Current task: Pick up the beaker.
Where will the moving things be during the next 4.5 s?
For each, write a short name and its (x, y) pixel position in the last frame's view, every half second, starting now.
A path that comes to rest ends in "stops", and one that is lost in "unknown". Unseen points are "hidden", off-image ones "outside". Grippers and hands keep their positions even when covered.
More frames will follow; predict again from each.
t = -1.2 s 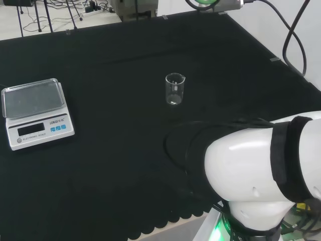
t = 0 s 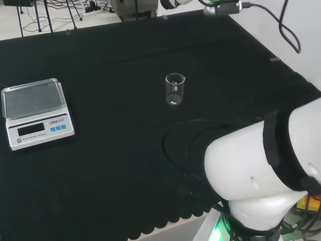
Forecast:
robot's hand: outside (170, 11) (174, 31) (176, 32) (163, 62) (166, 68) (167, 76) (166, 80) (171, 85) (167, 86)

